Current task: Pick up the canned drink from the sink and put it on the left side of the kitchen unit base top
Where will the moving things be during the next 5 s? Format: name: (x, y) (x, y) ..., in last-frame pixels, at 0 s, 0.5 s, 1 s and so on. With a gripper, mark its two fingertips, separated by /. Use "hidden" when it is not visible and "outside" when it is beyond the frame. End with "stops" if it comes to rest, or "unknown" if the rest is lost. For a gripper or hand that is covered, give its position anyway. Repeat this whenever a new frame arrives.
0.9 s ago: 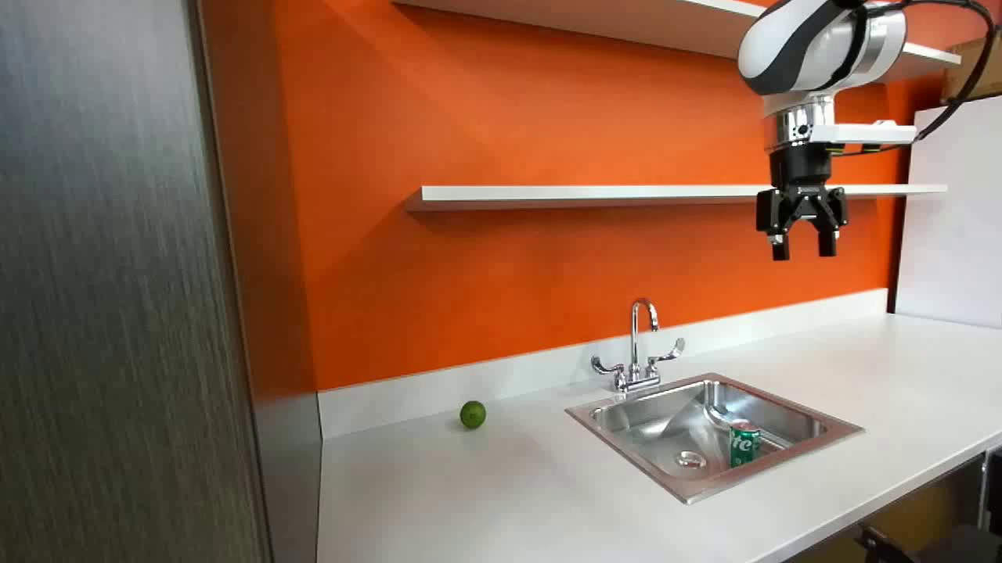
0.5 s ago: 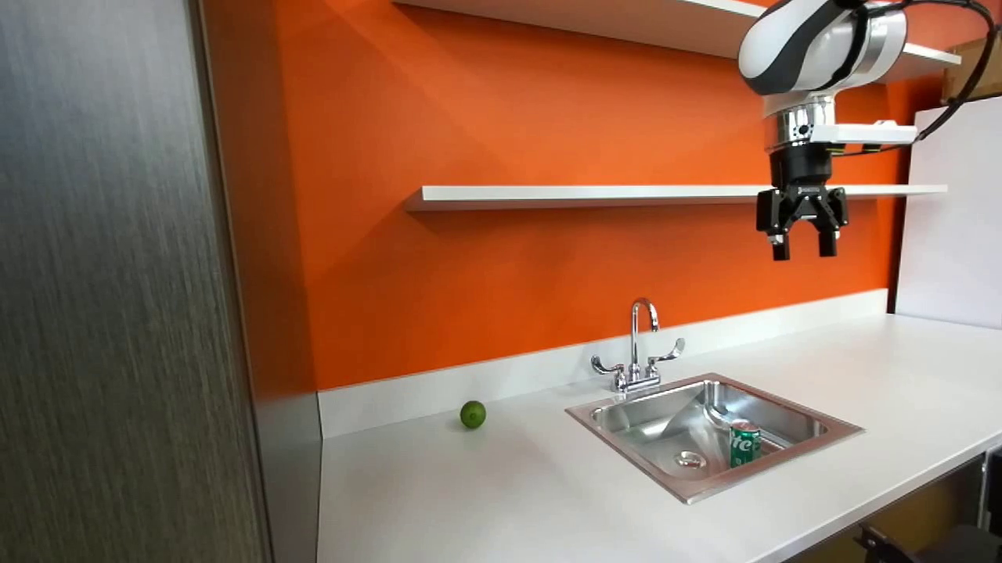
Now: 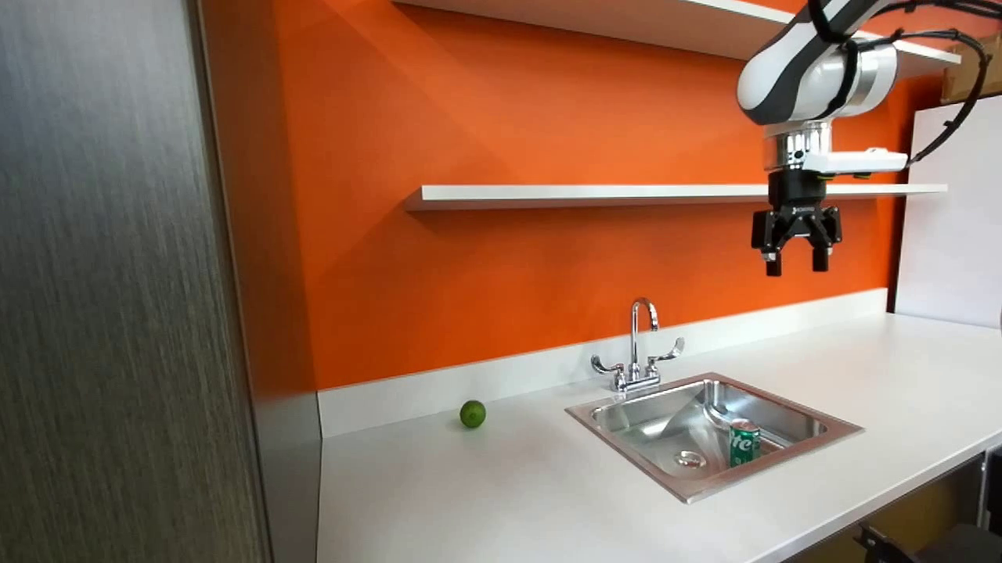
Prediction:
gripper: (818, 273)/(778, 278) (818, 318)/(777, 324) (804, 354)/(764, 360) (789, 381)/(751, 389) (775, 399)/(739, 408) (771, 417)/(736, 426) (771, 427)/(736, 437) (769, 431)/(735, 441) (765, 435)/(733, 444) (758, 439)/(735, 445) (752, 428)/(729, 434)

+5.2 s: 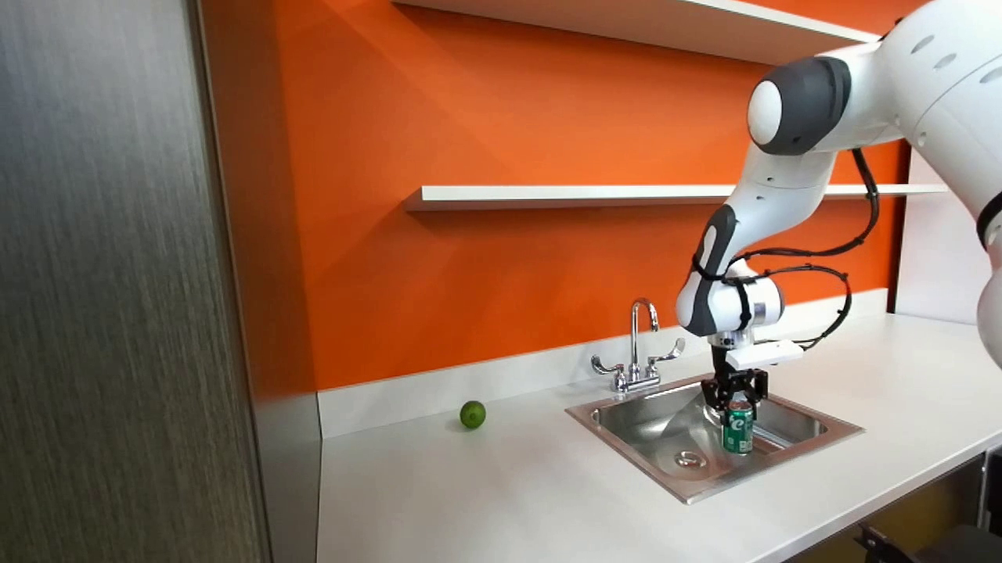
green Sprite can: (737, 427) (740, 419) (733, 411) (709, 418) (684, 431) (669, 444) (661, 458) (659, 468) stops
gripper: (751, 420)/(728, 426) (753, 411)/(731, 419) (744, 399)/(724, 409) (717, 397)/(699, 410) (691, 412)/(675, 427) (674, 425)/(661, 443) (666, 438)/(653, 457) (666, 449)/(653, 468) (666, 446)/(650, 470) (660, 435)/(640, 463) (659, 411)/(636, 437)

